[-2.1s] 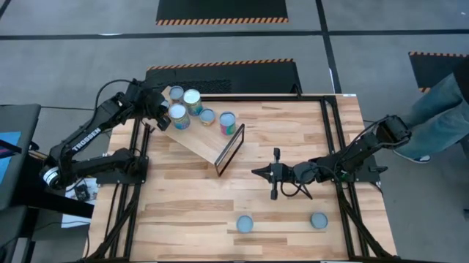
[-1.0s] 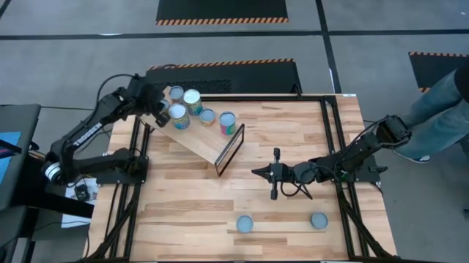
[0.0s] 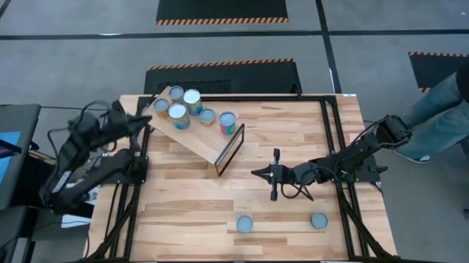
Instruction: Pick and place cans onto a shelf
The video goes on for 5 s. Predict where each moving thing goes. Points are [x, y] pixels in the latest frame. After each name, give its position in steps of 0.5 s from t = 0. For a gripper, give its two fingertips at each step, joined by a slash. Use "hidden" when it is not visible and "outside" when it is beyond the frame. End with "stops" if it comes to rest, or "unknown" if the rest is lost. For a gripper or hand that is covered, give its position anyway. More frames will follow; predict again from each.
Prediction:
short teal can: [319, 220] hidden hidden hidden hidden hidden hidden [248, 192] [202, 148] [202, 138] [201, 136]
robot's left gripper: [153, 115]/[153, 115] [158, 128]/[158, 128] [165, 131]/[165, 131] [169, 131]/[169, 131] [169, 133]/[169, 133] [170, 136]/[170, 136] [170, 133]/[170, 133] stops
robot's right gripper: [252, 173]/[252, 172] [252, 181]/[252, 181] [282, 195]/[282, 194] [304, 210]/[307, 206] [313, 220]/[320, 215] [310, 220]/[316, 217] [300, 210]/[301, 210] [250, 198]/[251, 198] [206, 156]/[206, 155] [205, 144]/[205, 144] [205, 143]/[205, 141]

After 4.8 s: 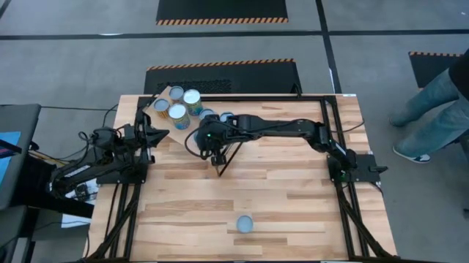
robot's right gripper: [204, 143]/[204, 142] [204, 141]/[204, 139] [200, 139]/[200, 136] [200, 137]/[200, 134] [199, 137]/[199, 133] [206, 136]/[206, 136] [204, 138]/[204, 137] [205, 179]/[205, 179] [226, 219]/[226, 219] [251, 217]/[251, 214] [246, 218]/[249, 210]

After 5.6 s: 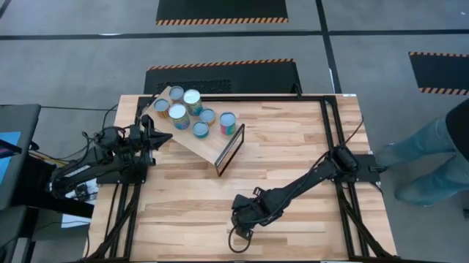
light blue and white can: hidden hidden [209, 194] [213, 151] [214, 144] [212, 147] [210, 147] [211, 143] stops
robot's right gripper: [243, 218]/[247, 211] [242, 215]/[242, 215] [215, 184]/[215, 183] [220, 136]/[220, 135] [221, 135]/[222, 135] [220, 136]/[222, 134] [218, 136]/[222, 133] [216, 133]/[219, 129] [213, 140]/[214, 139] stops

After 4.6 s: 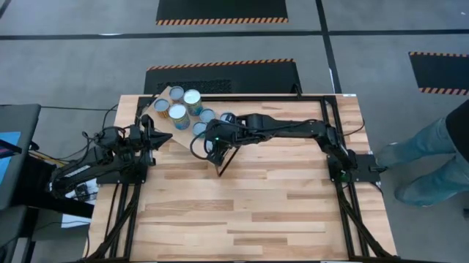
robot's left gripper: [173, 135]/[173, 135] [173, 135]/[173, 135] [173, 135]/[173, 135] [173, 135]/[173, 135] [173, 135]/[173, 135] [173, 135]/[173, 135] [173, 135]/[173, 135] [173, 136]/[173, 136] [175, 139]/[175, 139] [178, 142]/[178, 142] [182, 145]/[182, 145]
robot's right gripper: [213, 141]/[213, 140] [212, 142]/[212, 141] [213, 140]/[213, 139] [213, 137]/[214, 136] [214, 136]/[214, 135] [215, 133]/[216, 133] [214, 133]/[214, 133] [216, 135]/[216, 133] [229, 146]/[229, 146] [219, 153]/[219, 152] [250, 157]/[250, 157]

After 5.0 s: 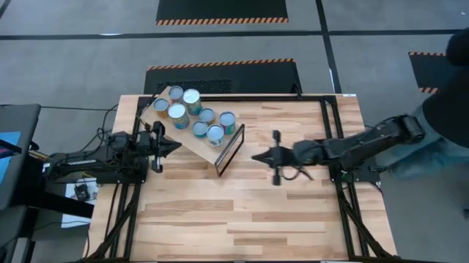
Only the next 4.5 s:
robot's right gripper: [250, 157]/[250, 157] [283, 154]/[283, 154] [300, 145]/[300, 145] [295, 134]/[295, 134] stops

